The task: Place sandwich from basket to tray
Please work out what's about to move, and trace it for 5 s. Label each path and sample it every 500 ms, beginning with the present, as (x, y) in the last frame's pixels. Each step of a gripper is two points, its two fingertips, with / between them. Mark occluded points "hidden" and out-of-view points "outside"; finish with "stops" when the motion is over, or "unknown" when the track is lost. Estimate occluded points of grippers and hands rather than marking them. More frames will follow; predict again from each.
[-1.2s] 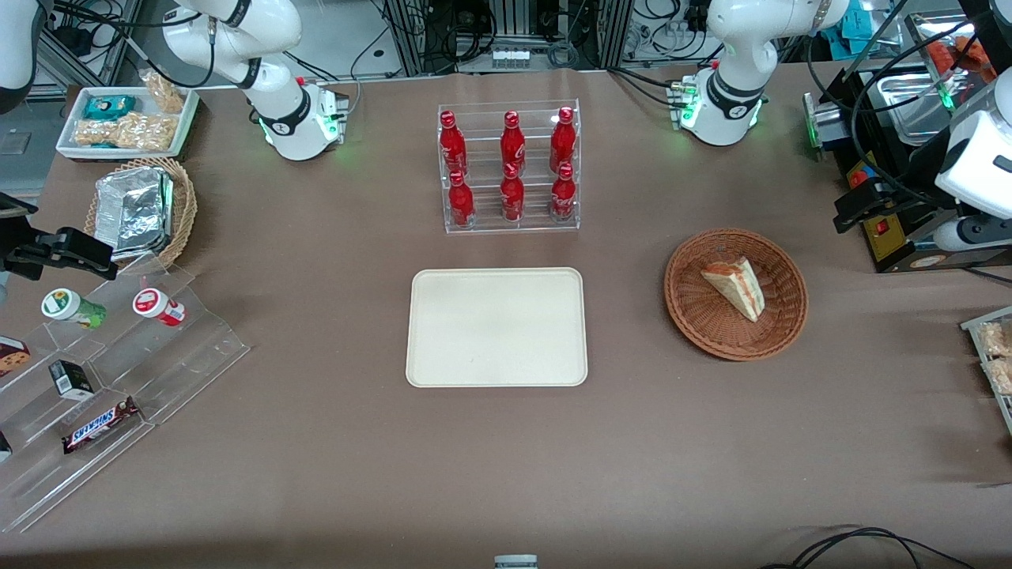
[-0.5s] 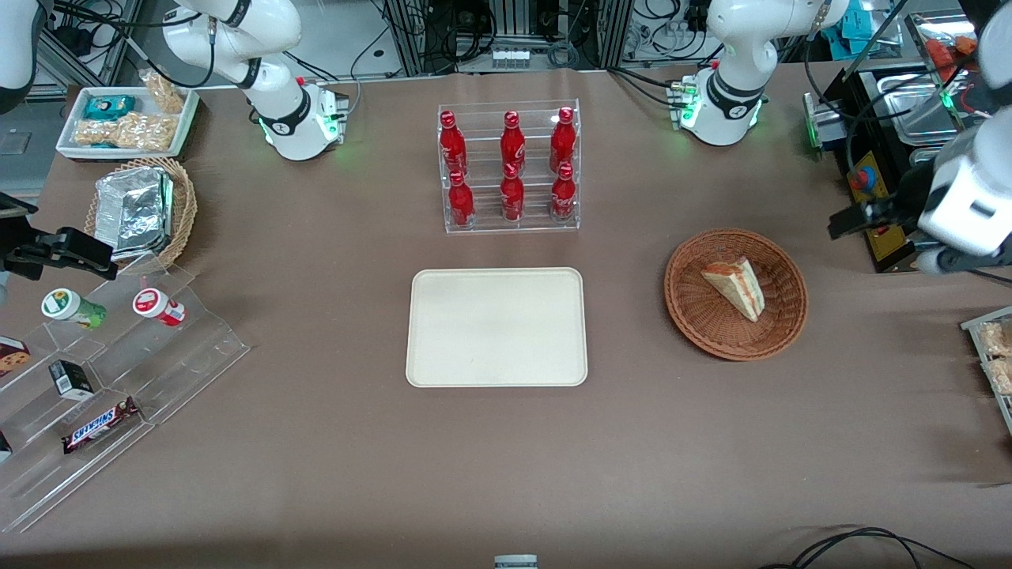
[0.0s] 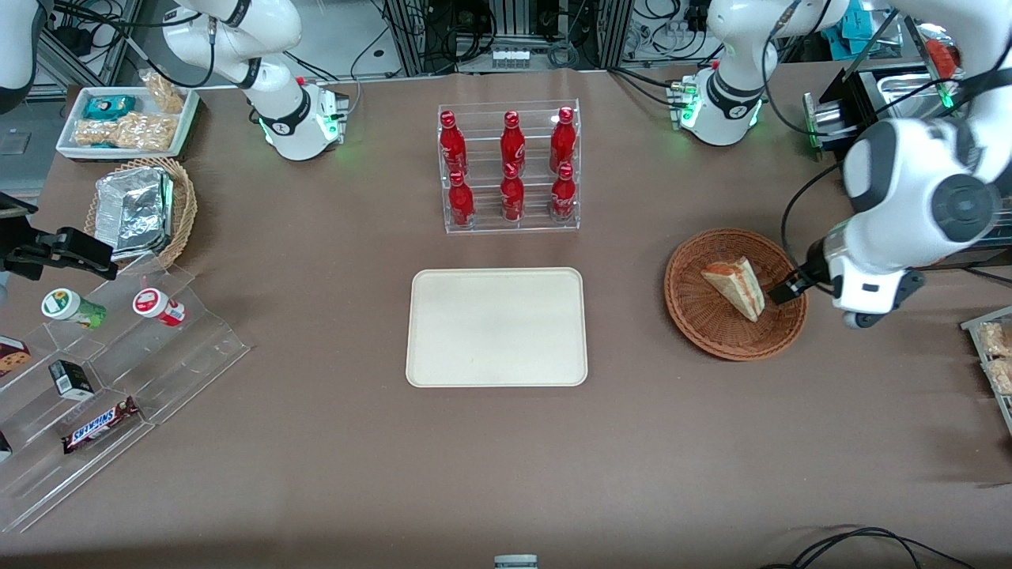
wedge sandwich: (735, 288) (735, 288) (735, 288) (722, 294) (705, 302) (677, 310) (606, 316) (535, 322) (509, 324) stops
gripper: (772, 294)/(809, 265) (737, 303)/(760, 270) (729, 300)/(752, 267) (724, 292)/(740, 270) (738, 293)/(747, 282) (658, 292)/(665, 288) (546, 295)/(553, 293) (508, 307)/(523, 303) (495, 317)/(536, 306) (564, 317)/(613, 301) (737, 261)/(795, 245)

